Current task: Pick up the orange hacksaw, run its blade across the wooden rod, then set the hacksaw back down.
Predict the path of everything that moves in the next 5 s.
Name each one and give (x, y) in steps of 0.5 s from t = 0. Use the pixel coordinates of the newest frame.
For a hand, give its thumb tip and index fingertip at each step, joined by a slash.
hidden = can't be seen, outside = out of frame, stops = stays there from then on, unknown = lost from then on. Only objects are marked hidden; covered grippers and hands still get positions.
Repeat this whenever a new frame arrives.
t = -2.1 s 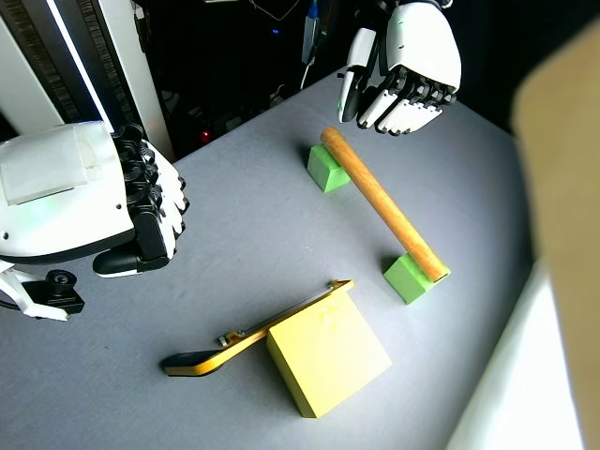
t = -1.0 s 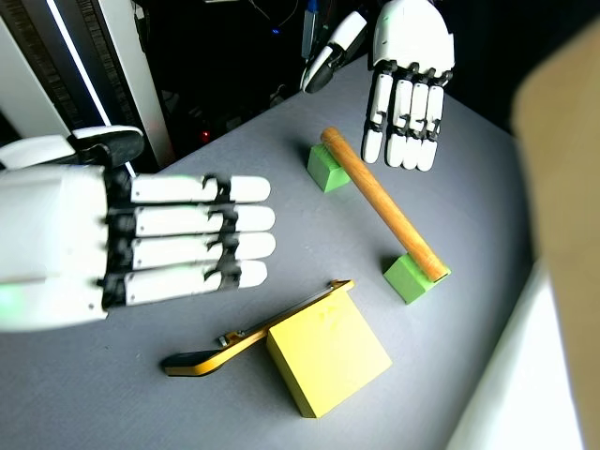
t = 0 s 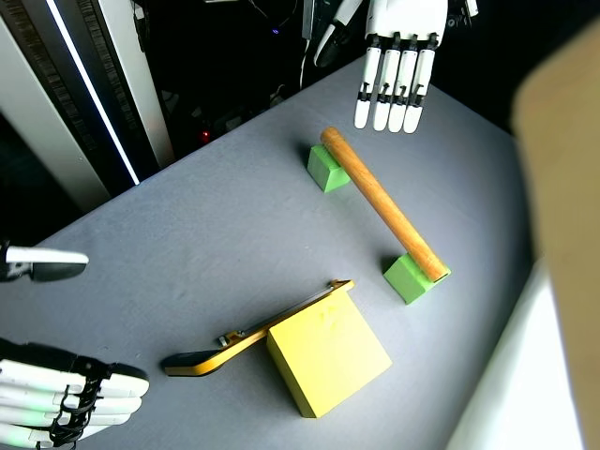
orange hacksaw: (253, 332) (253, 332) (253, 332) (253, 332) (253, 332) (253, 332) (253, 331) (250, 322) (235, 303) (214, 301) (224, 290)
left robot hand: (87, 261) (64, 317) (99, 340) (169, 326) (204, 323) (217, 318) (220, 322) (222, 331) (212, 321) (184, 310) (176, 279)
right robot hand: (317, 66)/(360, 127) (314, 55)/(343, 117) (301, 47)/(321, 111) (290, 48)/(304, 116) (293, 58)/(308, 127) (294, 64)/(311, 134) stops

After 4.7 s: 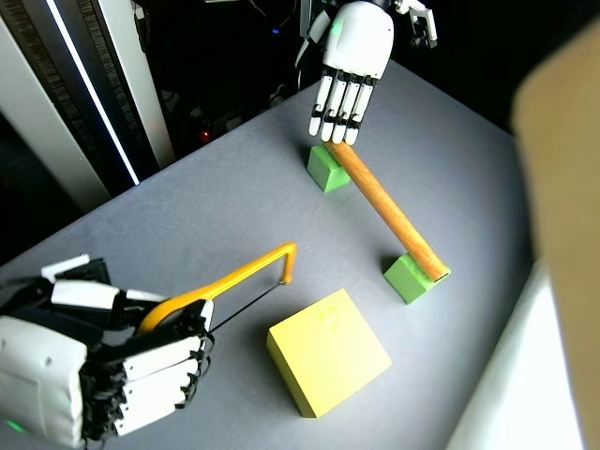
orange hacksaw: (214, 306) (231, 279) (295, 247) (342, 220) (356, 212) (362, 216) (371, 205) (383, 194) (391, 188) (370, 201) (337, 221)
left robot hand: (172, 304) (178, 262) (245, 236) (297, 214) (318, 209) (325, 211) (334, 202) (347, 192) (357, 189) (334, 205) (295, 222)

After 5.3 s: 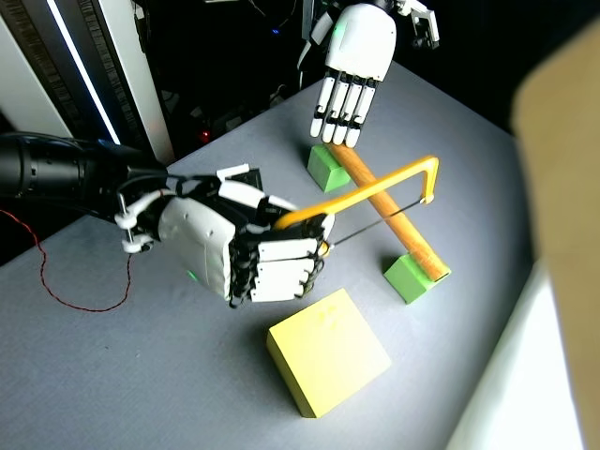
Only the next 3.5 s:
orange hacksaw: (352, 217) (278, 228) (231, 247) (226, 238) (220, 243) (225, 261) (227, 271) (227, 271)
left robot hand: (302, 213) (230, 214) (190, 231) (186, 223) (178, 223) (186, 217) (198, 159) (218, 130)
right robot hand: (299, 68)/(314, 136) (299, 70)/(316, 137) (301, 70)/(324, 139) (303, 72)/(329, 140) (296, 77)/(316, 137) (279, 73)/(285, 125) (262, 57)/(269, 108) (272, 65)/(283, 106)

